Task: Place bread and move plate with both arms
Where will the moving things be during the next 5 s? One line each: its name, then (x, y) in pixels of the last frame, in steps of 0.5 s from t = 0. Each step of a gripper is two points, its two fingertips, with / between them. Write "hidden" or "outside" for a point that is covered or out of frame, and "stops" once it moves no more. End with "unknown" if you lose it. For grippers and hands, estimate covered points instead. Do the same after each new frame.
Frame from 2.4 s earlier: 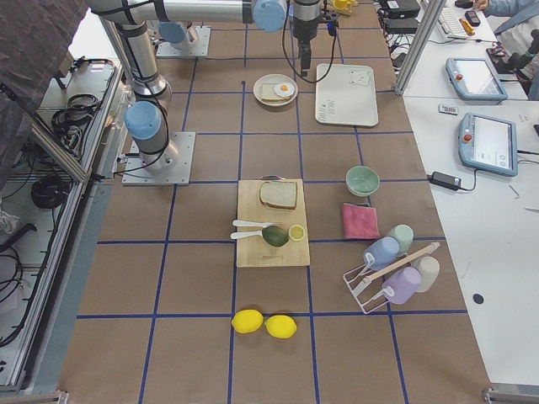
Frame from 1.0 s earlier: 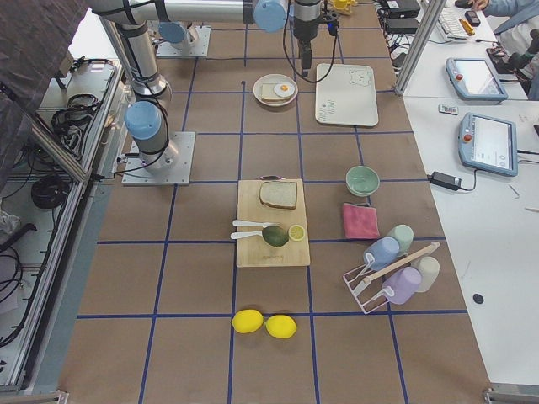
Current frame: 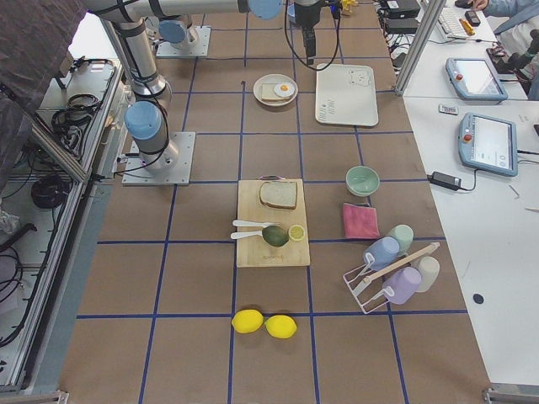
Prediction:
slice of bread: (279, 194) (279, 194) (279, 194) (279, 194) (279, 194) (279, 194) (279, 194) (280, 194) (280, 194) (282, 193) (286, 181)
robot's right gripper: (308, 48)/(311, 64) (307, 49)/(310, 66) (306, 53)/(308, 69) (302, 65)/(303, 82) (292, 123)/(289, 137) (285, 167)/(284, 178) (283, 179)/(283, 188) (279, 181)/(280, 188) (279, 185)/(279, 185) (282, 182)/(282, 182) (286, 173)/(286, 173)

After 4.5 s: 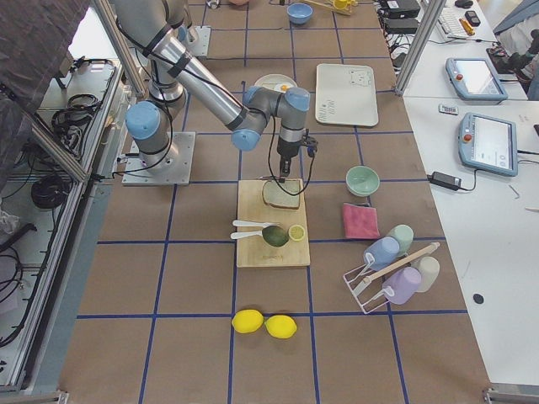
slice of bread: (281, 194) (285, 182) (288, 151) (287, 117) (282, 99) (277, 83) stops
robot's right gripper: (281, 182)/(281, 183) (286, 174)/(286, 174) (289, 138)/(289, 138) (281, 94)/(281, 95) (279, 75)/(279, 75) (276, 73)/(276, 73) (274, 73)/(274, 74) (272, 75)/(272, 75) (273, 74)/(273, 76) (280, 62)/(280, 72) (296, 56)/(298, 71)

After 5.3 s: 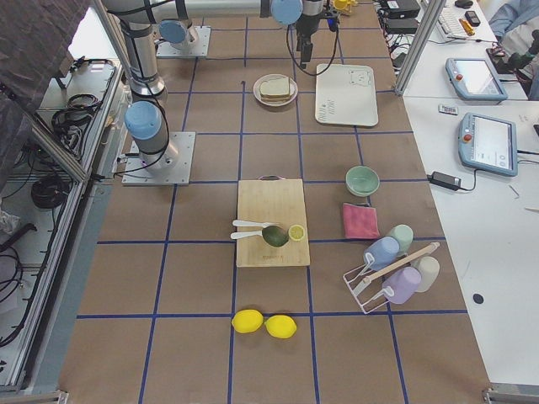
slice of bread: (275, 87) (275, 87) (275, 87) (275, 87) (275, 87) (275, 87) (276, 85) (283, 80) (289, 74) (300, 67) (319, 63)
cream plate with bread and fried egg: (275, 90) (275, 90) (275, 90) (275, 90) (275, 90) (275, 90) (277, 88) (283, 81) (289, 74) (298, 67) (315, 63)
robot's left gripper: (279, 0)/(281, 11) (282, 12)/(284, 22) (280, 35)/(284, 45) (277, 51)/(283, 62) (278, 65)/(281, 73) (277, 72)/(278, 79) (277, 78)/(277, 80) (281, 74)/(281, 74) (289, 63)/(289, 63) (298, 48)/(298, 49) (317, 44)/(317, 44)

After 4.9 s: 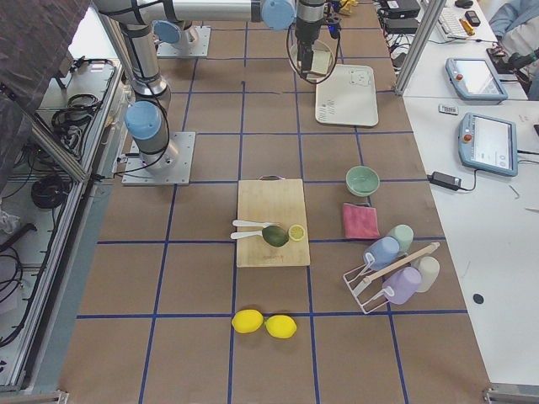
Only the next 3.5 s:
slice of bread: (316, 61) (331, 70) (346, 79) (355, 87) (353, 93) stops
cream plate with bread and fried egg: (312, 61) (327, 70) (342, 79) (350, 88) (349, 93) stops
robot's left gripper: (312, 43)/(313, 43) (331, 52)/(332, 52) (348, 64)/(348, 64) (347, 75)/(347, 75) (348, 73)/(349, 74) (342, 47)/(347, 52) (326, 13)/(331, 21) outside

